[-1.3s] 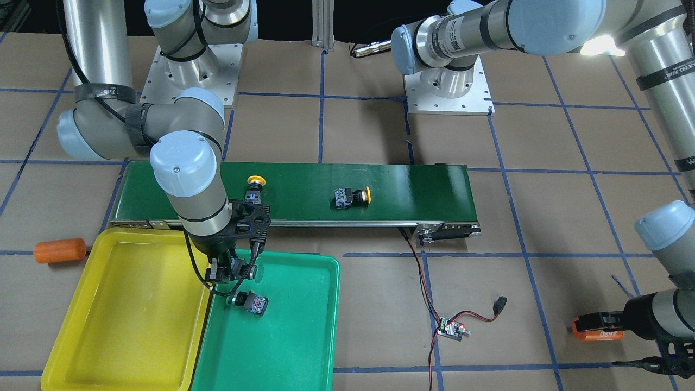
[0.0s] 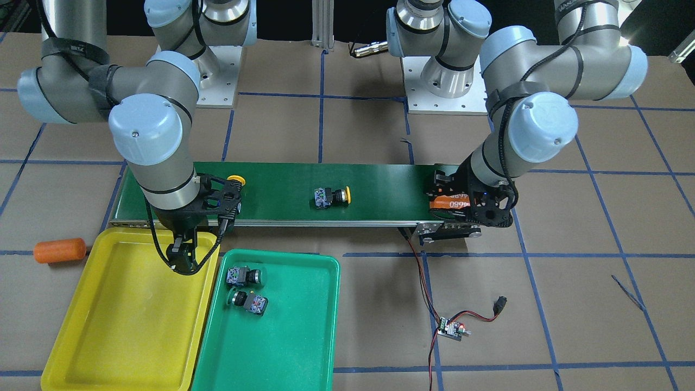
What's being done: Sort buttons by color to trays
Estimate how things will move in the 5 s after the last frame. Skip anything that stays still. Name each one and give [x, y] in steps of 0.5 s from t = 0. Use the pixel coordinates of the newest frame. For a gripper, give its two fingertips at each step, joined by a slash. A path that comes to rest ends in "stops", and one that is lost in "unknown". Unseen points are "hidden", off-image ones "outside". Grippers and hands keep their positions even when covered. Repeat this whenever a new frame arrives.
yellow-capped push button: [232, 190] [224, 190] [216, 190] [207, 190] [199, 196] [192, 197] [187, 195] hidden hidden hidden [156, 294]
yellow-capped push button: [331, 197] [323, 197] [315, 197] [307, 197] [300, 197] [292, 197] [283, 197] [275, 197] [266, 196] [258, 196] [250, 196]
orange cylinder with white print: [448, 200] [438, 197] [428, 194] [417, 190] [412, 188] [404, 187] [395, 188] [387, 188] [378, 188] [370, 188] [361, 188]
robot's left gripper: [472, 202]/[435, 198] [452, 194]/[416, 188] [451, 193]/[414, 188] [458, 192]/[418, 187] [497, 182]/[448, 177] [522, 163]/[467, 159] [520, 160]/[465, 156] stops
robot's right gripper: [204, 224]/[194, 264] [186, 229]/[165, 269] [189, 231]/[152, 263] [199, 222]/[155, 241] [208, 200]/[165, 209] [211, 196]/[171, 201] [197, 202]/[182, 203] [184, 230]/[167, 231] [165, 277]/[147, 278] [170, 274]/[122, 277] [185, 214]/[139, 221]

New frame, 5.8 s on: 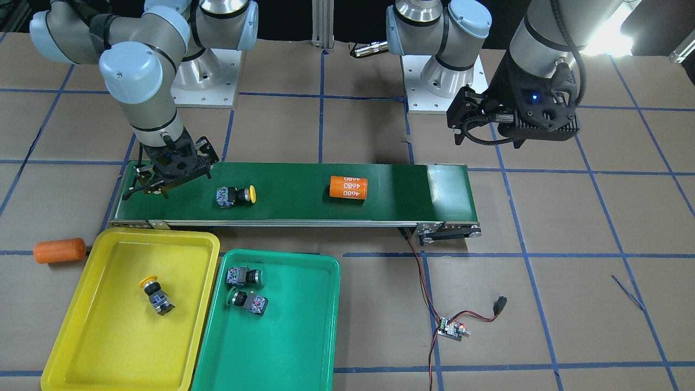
yellow-capped push button: [236, 195] [228, 195] [220, 195] [212, 195] [203, 195] [196, 196] [191, 198] [186, 205] [183, 234] [179, 262] [181, 259]
orange cylinder with white print: [347, 188] [340, 188] [332, 188] [324, 188] [315, 188] [307, 188] [299, 187] [291, 187] [283, 187] [275, 187] [268, 187]
robot's right gripper: [206, 176]/[168, 194] [219, 173]/[186, 197] [228, 170]/[210, 203] [218, 173]/[206, 207] [205, 174]/[197, 208] [189, 183]/[185, 207] [189, 188]/[187, 203] [184, 198]/[181, 213] [169, 250]/[165, 268] [169, 251]/[163, 280] [163, 205]/[157, 252]

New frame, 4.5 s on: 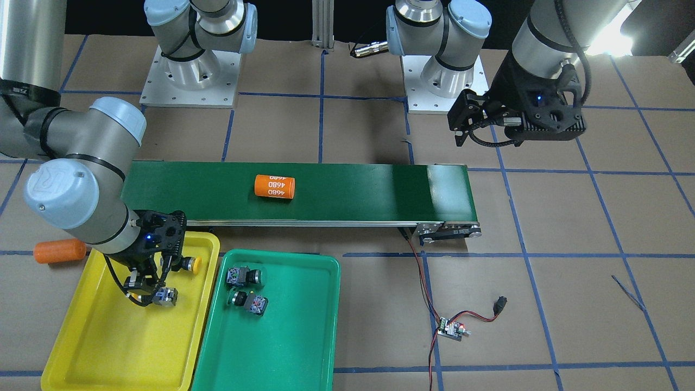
orange cylinder with white print: [275, 187] [267, 187] [259, 187] [251, 187] [243, 186] [234, 186] [227, 186] [220, 186] [212, 186] [205, 186] [197, 185]
robot's right gripper: [168, 248]/[162, 280] [163, 201]/[157, 248] [158, 121]/[152, 170] [169, 96]/[159, 144] [177, 86]/[148, 130] [185, 91]/[132, 122] [187, 104]/[124, 118] [188, 112]/[127, 107] [192, 115]/[132, 109] [197, 122]/[140, 118] [198, 135]/[141, 132]

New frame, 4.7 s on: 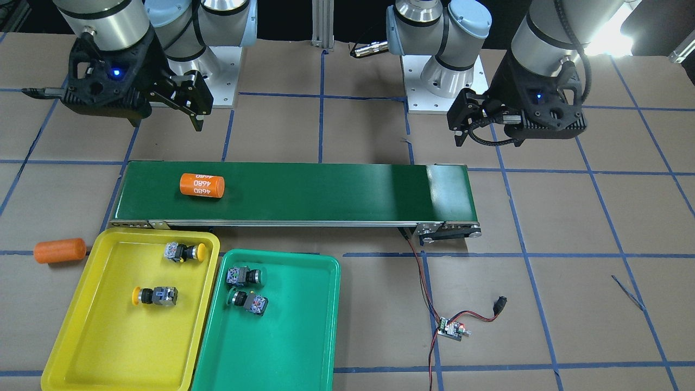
orange cylinder with white print: [202, 186] [194, 185] [185, 185] [177, 185] [169, 185] [161, 185] [152, 185] [144, 185] [136, 185] [128, 184] [118, 184]

